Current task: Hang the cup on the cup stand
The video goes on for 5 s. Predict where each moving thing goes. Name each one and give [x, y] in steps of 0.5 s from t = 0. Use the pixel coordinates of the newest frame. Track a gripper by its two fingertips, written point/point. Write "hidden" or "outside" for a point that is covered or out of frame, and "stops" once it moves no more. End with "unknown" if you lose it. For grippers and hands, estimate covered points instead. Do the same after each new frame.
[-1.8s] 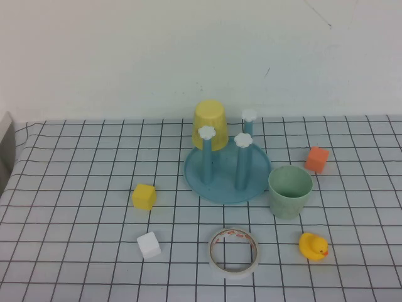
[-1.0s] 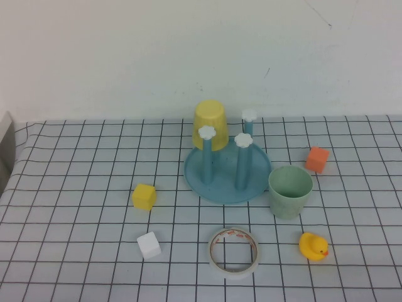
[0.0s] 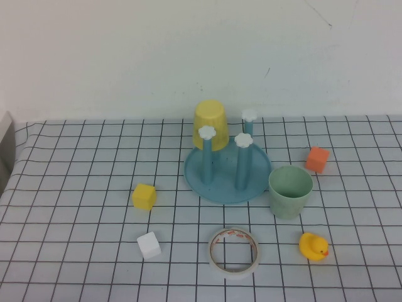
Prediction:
pale green cup: [290, 191] [290, 191] [290, 191] [290, 191] [290, 191] [290, 191] [290, 191] [290, 191] [290, 191] [292, 195] [286, 173]
robot's left gripper: outside outside outside outside outside [14, 283]/[14, 283] outside [60, 297]/[60, 297] [60, 292]/[60, 292] [61, 289]/[61, 289] [62, 283]/[62, 283]
robot's right gripper: outside outside outside outside outside outside outside [336, 164]/[336, 164] [294, 164]/[308, 155] [298, 190]/[307, 185] [301, 185]/[302, 185]

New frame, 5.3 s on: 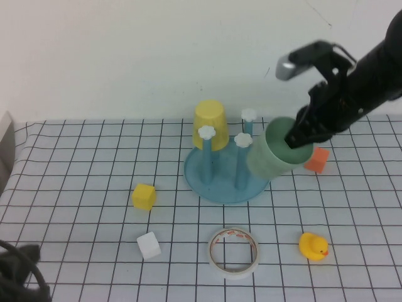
pale green cup: [280, 148] [206, 150] [202, 117] [198, 95] [198, 120] [197, 144] [190, 178] [160, 192] [157, 177] [158, 157] [170, 141]
robot's left gripper: [42, 251]/[42, 251] outside [50, 192]/[50, 192] [8, 133]/[8, 133] [34, 156]/[34, 156] [95, 188]/[99, 188] [110, 195]/[118, 158] [157, 222]/[165, 178] [146, 182]/[161, 144] [141, 162]/[161, 132] [152, 136]/[173, 105]
robot's right gripper: [290, 142]/[291, 142] [223, 133]/[223, 132] [204, 150]/[205, 149] [226, 71]/[227, 71] [194, 61]/[195, 61] [193, 113]/[194, 113] [215, 171]/[216, 171] [171, 182]/[172, 181] [173, 163]/[174, 163] [176, 153]/[177, 152] [189, 137]/[190, 135]

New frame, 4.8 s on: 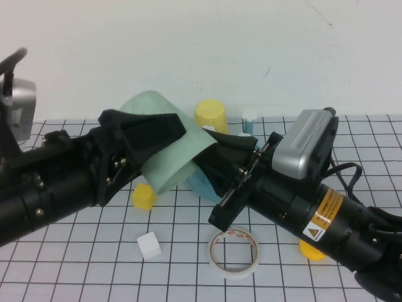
pale green cup: [166, 140] [176, 141] [155, 188] [163, 177] [179, 153] [171, 149] [163, 147] [156, 96] [133, 40] [118, 25] [113, 29]
robot's left gripper: [146, 145]/[167, 114] [155, 142]/[176, 112] [143, 143]/[163, 106] [142, 141]/[162, 102] [149, 141]/[170, 104] [156, 139]/[177, 109] [152, 135]/[173, 110] [139, 94]/[166, 75] outside outside outside/[150, 9]
robot's right gripper: [183, 143]/[184, 142] [192, 149]/[194, 147] [180, 172]/[181, 171] [184, 168]/[185, 167] [205, 141]/[206, 140] [194, 136]/[195, 135] [183, 148]/[191, 140] [180, 165]/[207, 137] [273, 217]/[274, 214] [333, 241]/[333, 241] outside

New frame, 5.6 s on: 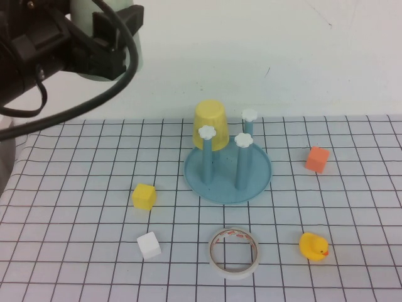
pale green cup: [106, 34] [146, 59] [187, 84] [216, 97] [227, 91] [239, 84] [248, 80] [252, 90] [257, 102] stops
robot's left gripper: outside/[135, 8] [101, 18]/[143, 38] [159, 77]/[199, 89] [206, 53]/[246, 64] [246, 50]/[282, 67] [237, 60]/[269, 74] [234, 61]/[265, 73] [240, 66]/[270, 78] [244, 82]/[272, 96] [244, 83]/[272, 95] [245, 73]/[273, 85]

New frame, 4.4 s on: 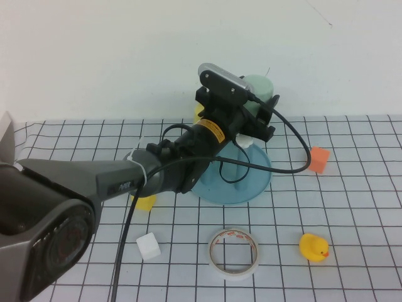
pale green cup: [256, 104] [256, 101] [255, 104] [253, 111] [250, 120] [247, 128] stops
robot's left gripper: [244, 83]/[272, 95] [244, 78]/[272, 90] [244, 83]/[272, 95] [234, 99]/[267, 109] [235, 74]/[265, 89] outside outside outside outside outside outside

